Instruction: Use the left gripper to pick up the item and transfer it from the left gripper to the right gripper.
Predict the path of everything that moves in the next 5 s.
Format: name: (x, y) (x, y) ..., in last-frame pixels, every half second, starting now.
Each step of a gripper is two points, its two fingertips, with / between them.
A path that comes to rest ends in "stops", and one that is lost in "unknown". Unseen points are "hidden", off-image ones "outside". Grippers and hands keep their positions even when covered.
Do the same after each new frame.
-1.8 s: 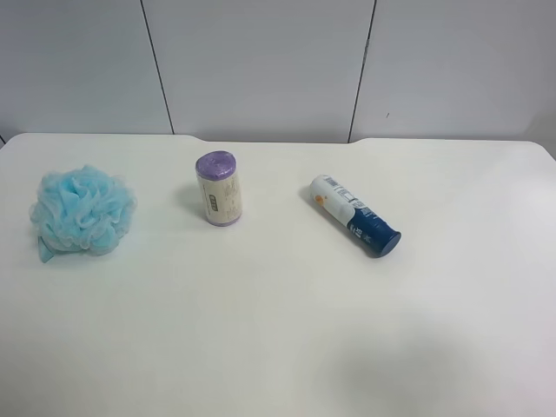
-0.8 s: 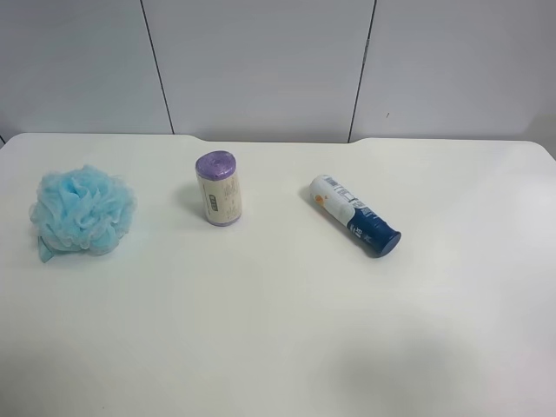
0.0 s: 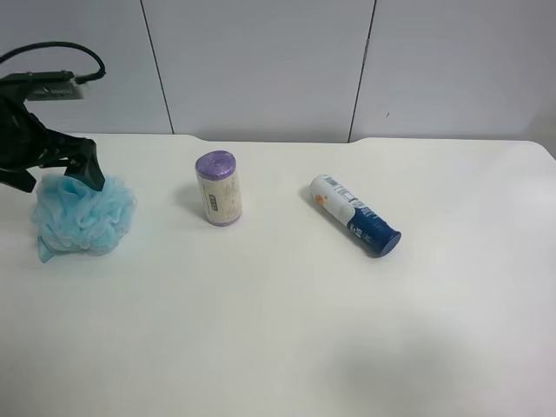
light blue mesh bath sponge: (83, 211) (87, 214) (80, 192) (64, 140) (164, 132) (264, 166) (317, 196) (330, 197) (338, 195) (343, 192) (340, 190)
left gripper: (100, 189)/(30, 191) (99, 203)/(57, 204) (74, 179)/(67, 181) (52, 124)/(47, 129) (148, 111)/(142, 119) (246, 144)/(240, 155) (299, 175)/(291, 188) (313, 175)/(306, 190) (325, 171)/(319, 187) (334, 165)/(333, 187) (326, 154)/(347, 198)
right gripper: outside outside outside outside outside outside outside outside outside (349, 238)/(372, 148) (363, 222)/(372, 167)

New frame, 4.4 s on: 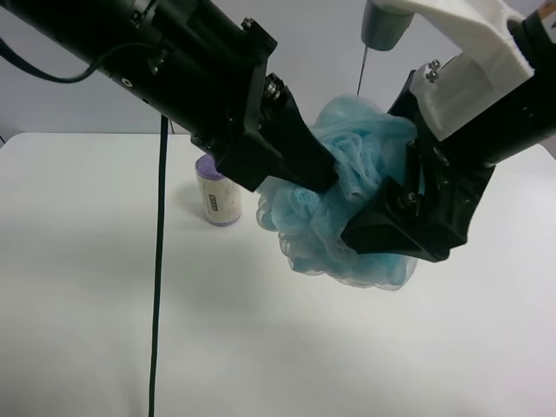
light blue mesh bath sponge: (344, 193) (341, 190) (338, 187) (334, 186) (329, 185) (328, 185) (327, 184) (326, 184) (325, 182) (323, 181) (325, 176)
left gripper: (335, 167)/(330, 185) (328, 156)/(344, 196) (320, 146)/(358, 207) (241, 117)/(279, 190) (140, 82)/(171, 164) outside outside outside outside outside outside
right gripper: (347, 242)/(372, 144) (360, 225)/(372, 163) (374, 208)/(373, 182) (378, 203)/(374, 185) (379, 202)/(375, 184) (380, 201)/(375, 183) (380, 201)/(375, 183) (379, 200)/(375, 182) (378, 200)/(373, 181) (376, 199)/(371, 180) (372, 191)/(368, 173)

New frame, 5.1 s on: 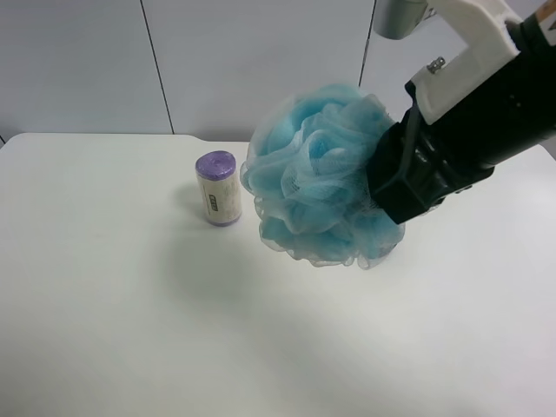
light blue mesh bath sponge: (325, 175) (434, 116) (456, 129) (462, 173) (504, 188) (500, 190) (498, 191) (496, 188) (495, 201) (494, 222) (479, 246)
right gripper: (371, 190)/(367, 172) (465, 130)/(462, 117) (475, 138)/(473, 129) (475, 177)/(473, 170) (514, 191)/(512, 185) (511, 194)/(508, 188) (509, 195)/(506, 189) (507, 193)/(505, 187) (506, 205)/(504, 199) (506, 226)/(503, 220) (490, 258)/(488, 252)

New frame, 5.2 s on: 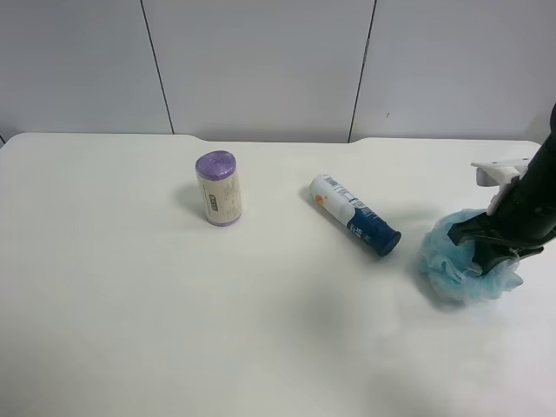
light blue mesh bath sponge: (470, 256) (467, 257) (450, 275) (443, 289) (443, 289) (443, 283) (449, 284) stops
right gripper: (480, 274)/(478, 267) (478, 276)/(476, 269) (465, 294)/(465, 288) (454, 312)/(469, 301) (430, 316)/(493, 286) (440, 262)/(505, 233) (477, 151)/(544, 122) (538, 55)/(554, 26) outside outside outside

